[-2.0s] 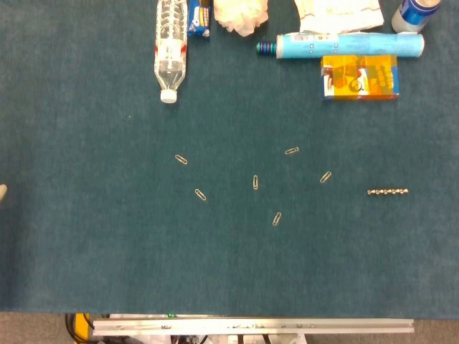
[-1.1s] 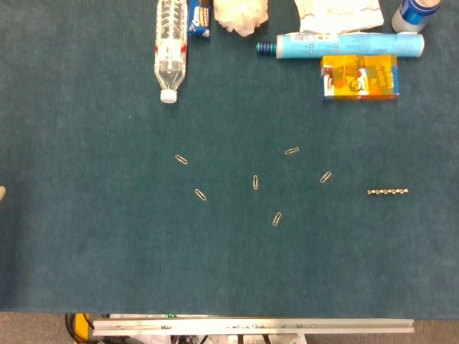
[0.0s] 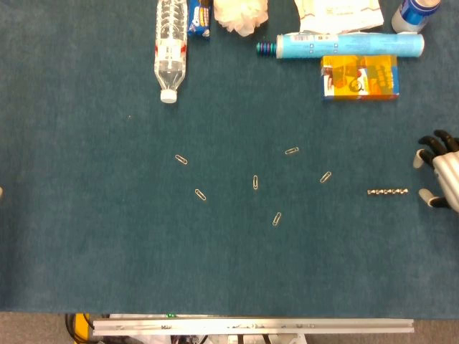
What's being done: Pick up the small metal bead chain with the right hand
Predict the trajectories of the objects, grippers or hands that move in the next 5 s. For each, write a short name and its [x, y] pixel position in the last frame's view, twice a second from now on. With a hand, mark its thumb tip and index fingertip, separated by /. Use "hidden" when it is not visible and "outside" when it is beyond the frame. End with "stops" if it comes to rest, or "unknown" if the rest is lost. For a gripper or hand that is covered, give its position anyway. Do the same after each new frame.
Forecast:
right robot hand: [422, 192]/[417, 166] [414, 192]/[408, 172] [412, 199]/[406, 178] [409, 201]/[403, 183] [404, 199]/[399, 183] [403, 197]/[399, 184] [402, 198]/[398, 184] [402, 196]/[399, 185] [402, 196]/[399, 186] [402, 196]/[400, 186] [400, 190]/[397, 181]

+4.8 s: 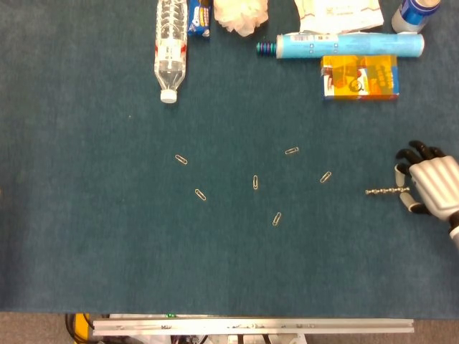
small metal bead chain: [387, 191] [381, 181] [364, 171] [346, 170] [336, 156] [323, 147] [312, 144] [325, 147] [347, 152] [355, 154] [363, 156]
metal paper clip: [326, 177] [326, 177] [326, 177] [326, 175] [317, 161] [303, 152] [293, 150] [306, 152] [328, 157] [336, 161] [344, 164]
metal paper clip: [292, 150] [292, 150] [292, 150] [292, 150] [292, 150] [292, 150] [293, 150] [307, 152] [328, 157] [336, 161] [344, 165]
right robot hand: [403, 194]/[400, 185] [395, 185]/[392, 176] [377, 173]/[374, 165] [360, 172]/[356, 163] [351, 158]/[347, 149] [338, 149]/[333, 141] [328, 146]/[324, 138] [341, 148]/[337, 140] [359, 153]/[355, 145] outside outside

